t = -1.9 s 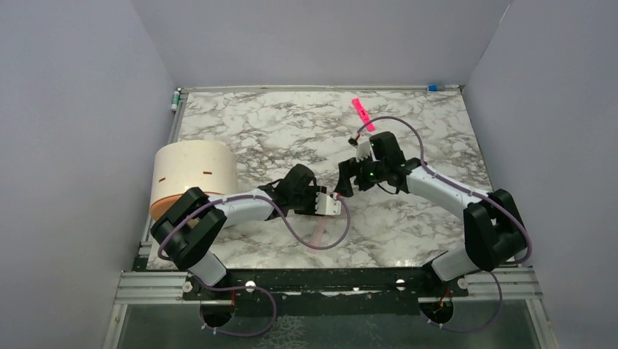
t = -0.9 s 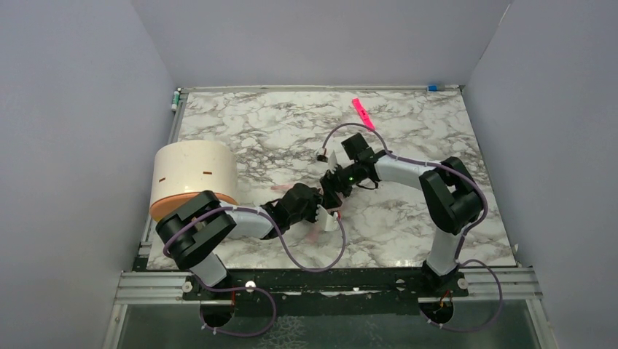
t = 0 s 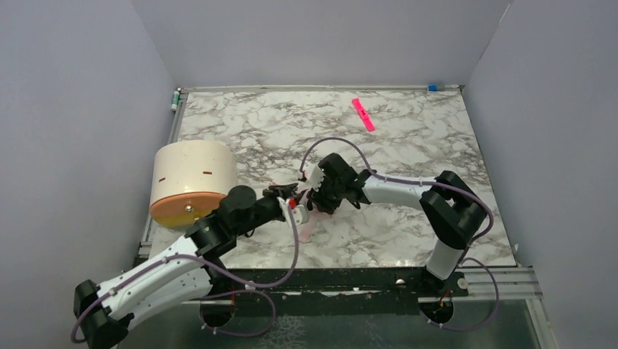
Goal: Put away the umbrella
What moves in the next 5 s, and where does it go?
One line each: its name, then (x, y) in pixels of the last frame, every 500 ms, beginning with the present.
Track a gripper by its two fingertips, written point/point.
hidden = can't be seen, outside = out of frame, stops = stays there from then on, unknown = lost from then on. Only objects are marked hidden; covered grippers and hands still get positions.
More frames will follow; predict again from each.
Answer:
folded pink umbrella: (313, 201) (314, 202) (318, 205) (325, 206) stops
robot's left gripper: (300, 186)/(302, 193) (278, 154)/(282, 159) (279, 130)/(284, 136) (303, 163)/(305, 173) (324, 191)/(323, 203) (328, 203)/(326, 216) (325, 205)/(325, 221) (325, 208)/(326, 218) (326, 211)/(327, 220) (325, 208)/(326, 218) (323, 206)/(326, 215)
robot's right gripper: (321, 208)/(326, 197) (321, 208)/(326, 196) (326, 206)/(329, 194) (338, 209)/(337, 198) (341, 210)/(339, 200) (340, 210)/(339, 200) (340, 210)/(339, 200) (340, 210)/(339, 200) (344, 214)/(343, 201) (348, 212)/(352, 195) (354, 193)/(370, 185)

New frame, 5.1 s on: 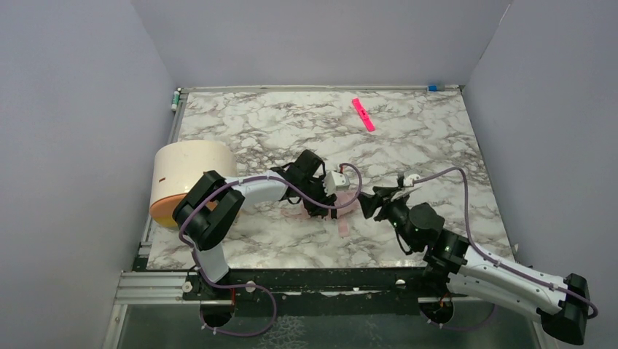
folded pink umbrella: (328, 205) (328, 203) (327, 201) (327, 199) (327, 191) (327, 185) (327, 183) (327, 183) (326, 183) (321, 182) (319, 182)
robot's left gripper: (323, 204)/(325, 213) (320, 201)/(324, 210) (319, 200)/(323, 209) (319, 199)/(324, 208) (320, 190)/(322, 201) (316, 182)/(317, 193) (317, 182)/(317, 192) (317, 182)/(317, 192) (317, 182)/(317, 192) (311, 184)/(313, 200) (305, 186)/(311, 203)
robot's right gripper: (358, 191)/(372, 187) (353, 210)/(366, 213) (351, 223)/(364, 228) (361, 199)/(377, 204) (367, 152)/(385, 151) (351, 164)/(357, 146) (339, 190)/(337, 171) (337, 196)/(335, 177) (336, 192)/(336, 184) (333, 192)/(332, 185) (334, 188)/(334, 179)

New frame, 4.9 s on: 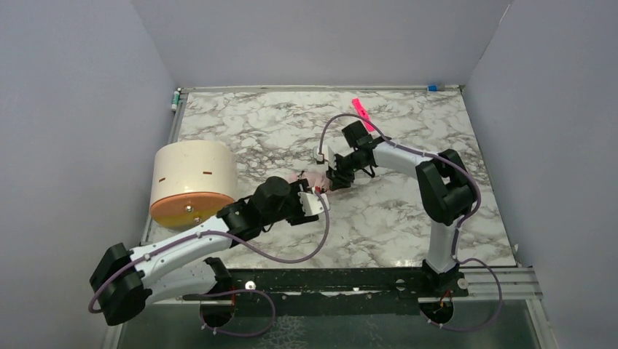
folded pink umbrella: (318, 181) (323, 185) (324, 185) (325, 185) (326, 185) (326, 186) (329, 189) stops
robot's left gripper: (308, 190)/(314, 208) (275, 149)/(286, 162) (305, 159)/(310, 172) (321, 179)/(323, 191) (323, 184)/(325, 195) (324, 187)/(325, 194) stops
robot's right gripper: (333, 188)/(332, 180) (341, 191)/(340, 182) (342, 192)/(341, 183) (342, 192)/(341, 183) (342, 193)/(341, 184) (342, 193)/(341, 184) (343, 194)/(343, 183) (351, 201)/(353, 184) (350, 176)/(362, 163) (354, 195)/(369, 193) (340, 213)/(357, 209)

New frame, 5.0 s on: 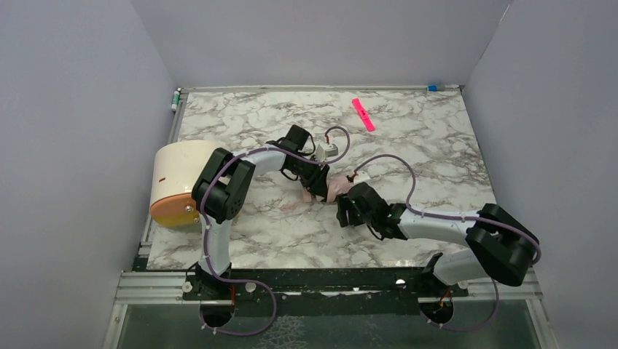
robot's right gripper: (338, 214)/(355, 209) (332, 207)/(347, 204) (335, 204)/(345, 203) (341, 201)/(341, 201) (349, 208)/(350, 208) (360, 217)/(360, 217) (357, 223)/(358, 223) (356, 223)/(357, 223) (359, 220)/(373, 227) (360, 206)/(367, 217) (352, 196)/(356, 209)

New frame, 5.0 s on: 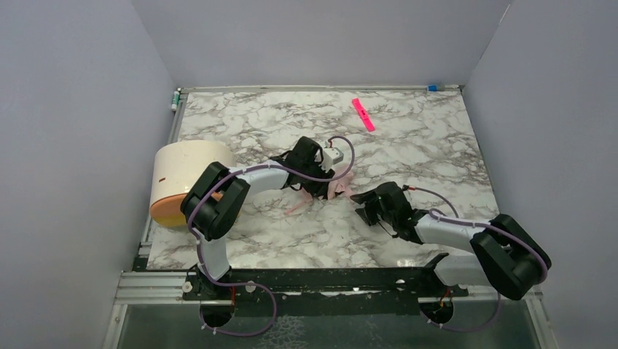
robot's right gripper: (353, 197)/(357, 209) (351, 188)/(355, 200) (355, 182)/(358, 191) (354, 193)/(359, 203) (349, 191)/(354, 202) (347, 185)/(352, 195) (350, 181)/(357, 190) (351, 182)/(358, 188) (344, 187)/(351, 191) (339, 191)/(346, 194) (341, 186)/(348, 192)

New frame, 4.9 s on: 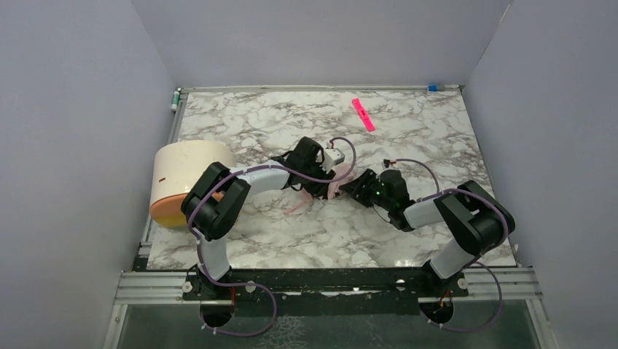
robot's right gripper: (341, 186)/(348, 192) (345, 189)/(349, 195) (352, 199)/(352, 199) (354, 195)/(354, 195) (353, 190)/(353, 190) (345, 178)/(345, 178) (342, 176)/(342, 176) (340, 174)/(340, 174) (336, 170)/(339, 172) stops

